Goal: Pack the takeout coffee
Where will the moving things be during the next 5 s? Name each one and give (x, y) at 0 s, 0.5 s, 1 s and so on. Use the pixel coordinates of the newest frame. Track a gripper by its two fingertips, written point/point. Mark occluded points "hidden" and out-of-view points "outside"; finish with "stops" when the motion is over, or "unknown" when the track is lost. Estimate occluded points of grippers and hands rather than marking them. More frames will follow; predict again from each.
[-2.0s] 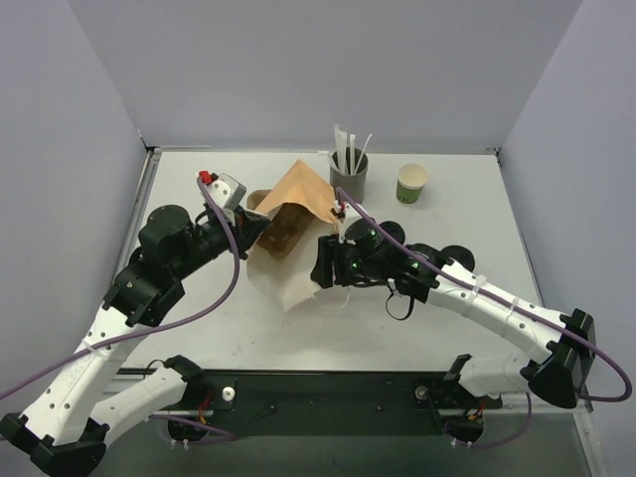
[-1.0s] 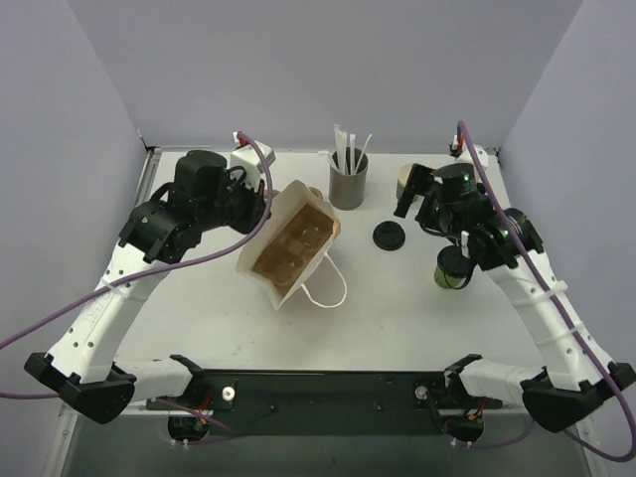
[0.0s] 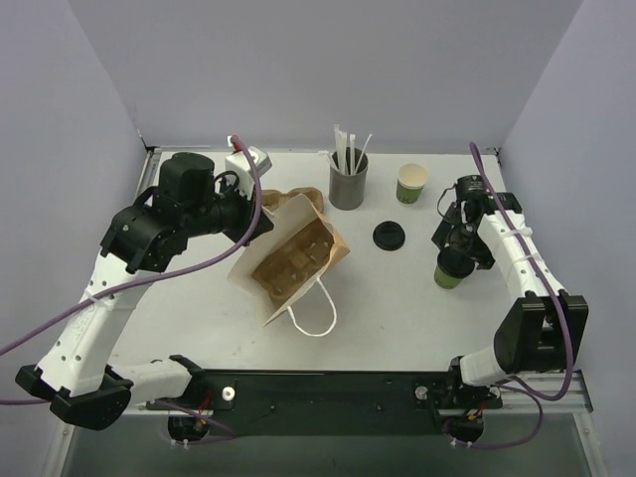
green coffee cup with black lid: (453, 267) (452, 270) (446, 273) stops
robot's right gripper: (443, 249)/(475, 266) (440, 253)/(467, 268) (432, 254)/(459, 272) (428, 261)/(457, 283) (432, 263)/(463, 285) (437, 259)/(465, 276) (433, 259)/(462, 274) stops

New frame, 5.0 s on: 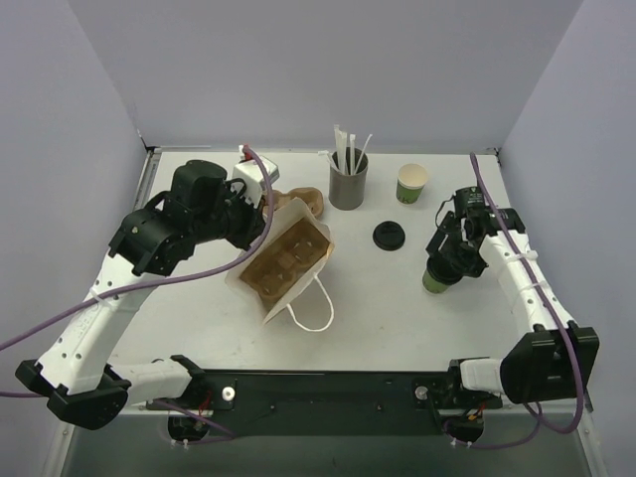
brown paper bag: (280, 260) (288, 254) (293, 255) (299, 258) (315, 270) (317, 263) (308, 249) (295, 251) (297, 254) (304, 254) (309, 252)
green coffee cup with black lid: (441, 272) (418, 221) (363, 227) (319, 236) (324, 256) hidden hidden hidden hidden hidden hidden
cardboard cup carrier: (286, 263) (291, 262) (292, 261) (296, 263) (311, 274) hidden hidden hidden hidden hidden hidden
robot's left gripper: (266, 227)/(266, 227) (275, 223)/(275, 223) (289, 220)/(289, 220) (292, 220)/(292, 220) (311, 233)/(311, 233) (313, 241)/(313, 241) (293, 223)/(293, 223) (282, 233)/(282, 233) (271, 244)/(271, 244) (273, 247)/(273, 247) (277, 247)/(277, 247)
robot's right gripper: (433, 257)/(457, 270) (421, 210)/(445, 222) (378, 201)/(397, 205) (322, 236)/(344, 231) (319, 269)/(341, 262) (314, 251)/(338, 249) (288, 231)/(311, 234) (281, 239)/(303, 243) (283, 249)/(306, 250) (287, 247)/(311, 245) (287, 251)/(312, 245)

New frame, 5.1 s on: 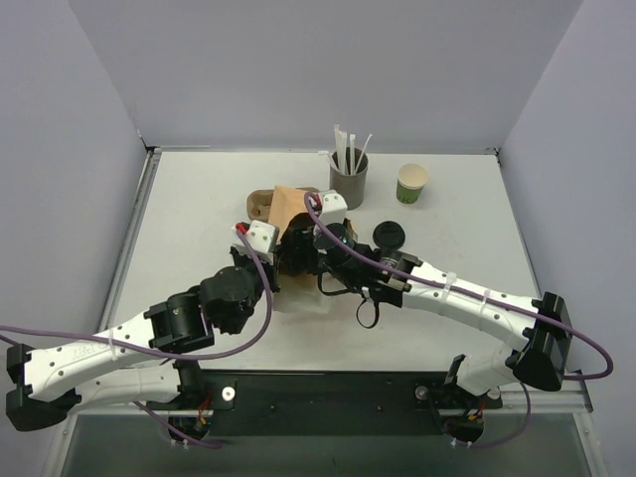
brown paper bag: (310, 251) (312, 252) (309, 257) (305, 256) (301, 247) (303, 244) (305, 243) (310, 240) (306, 251) (314, 265) (316, 269)
robot's left gripper: (279, 246)/(279, 246) (286, 232)/(286, 232) (285, 235)/(285, 235) (282, 231)/(282, 231) (274, 226)/(274, 226) (286, 237)/(286, 237) (275, 251)/(275, 251) (277, 264)/(287, 262) (231, 251)/(241, 247) (237, 233)/(251, 232) (262, 243)/(274, 247)
robot's right gripper: (286, 252)/(311, 246) (286, 258)/(311, 249) (285, 266)/(308, 255) (279, 270)/(303, 261) (281, 268)/(305, 263) (285, 260)/(309, 259) (293, 262)/(318, 255) (314, 259)/(336, 246) (320, 276)/(340, 259) (329, 286)/(347, 268) (330, 289)/(347, 270)

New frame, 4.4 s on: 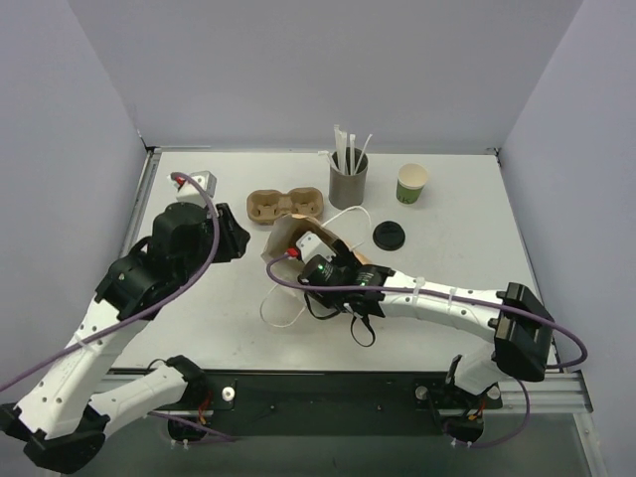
robot's left gripper: (233, 235)/(248, 233) (261, 242)/(274, 245) (261, 249)/(274, 254) (272, 263)/(276, 265) (266, 266)/(266, 266) (268, 271)/(268, 271) (266, 275)/(266, 275) (266, 275)/(266, 275) (267, 272)/(267, 272) (267, 256)/(267, 256) (264, 237)/(264, 237)
robot's right gripper: (328, 285)/(346, 267) (330, 288)/(348, 269) (330, 292)/(347, 273) (332, 293)/(349, 274) (336, 288)/(352, 268) (334, 282)/(350, 262) (330, 273)/(346, 253) (330, 267)/(348, 249) (322, 267)/(342, 251) (319, 263)/(339, 249) (315, 264)/(336, 250)

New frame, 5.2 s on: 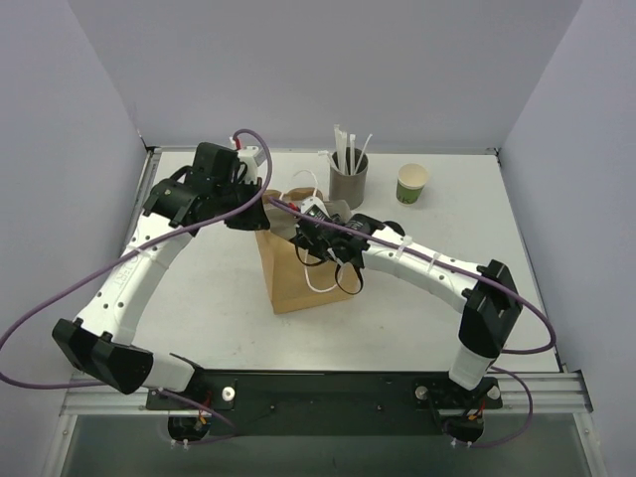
brown paper bag: (305, 256) (305, 259) (306, 260) (326, 255) (330, 269) (331, 273) (331, 273) (331, 276) (328, 279) stops
robot's left gripper: (267, 225)/(267, 225) (267, 235)/(267, 235) (257, 230)/(267, 232) (249, 254)/(262, 251) (258, 230)/(273, 231) (290, 232)/(302, 243) (290, 239)/(303, 253) (302, 256)/(302, 256) (295, 266)/(295, 266) stops
robot's right gripper: (312, 269)/(333, 256) (312, 278)/(333, 266) (312, 276)/(334, 265) (328, 273)/(353, 265) (329, 277)/(353, 267) (327, 277)/(350, 266) (326, 277)/(349, 266) (327, 278)/(349, 267) stops

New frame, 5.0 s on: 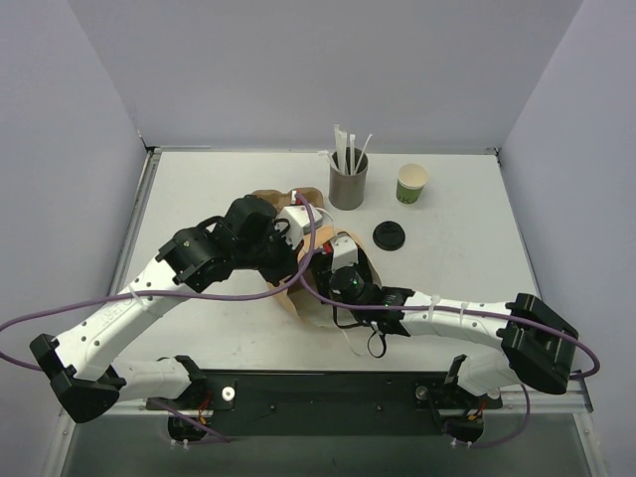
brown paper bag: (326, 278) (327, 277) (326, 273) (325, 269) (318, 264) (314, 263) (308, 259) (294, 249) (285, 242) stops
robot's left gripper: (297, 270)/(297, 270) (299, 268)/(299, 268) (299, 265)/(299, 265) (293, 257)/(293, 257) (290, 258)/(290, 258) (290, 260)/(290, 260) (283, 255)/(283, 255) (270, 243)/(271, 243) (254, 241)/(256, 242) (248, 240)/(264, 243) (236, 227)/(262, 230)
robot's right gripper: (322, 279)/(345, 269) (323, 277)/(347, 267) (322, 277)/(350, 266) (319, 273)/(350, 260) (318, 268)/(350, 255) (322, 265)/(349, 254) (319, 255)/(343, 247) (308, 243)/(333, 234) (298, 223)/(325, 214) (313, 197)/(342, 192) (342, 166)/(370, 166)

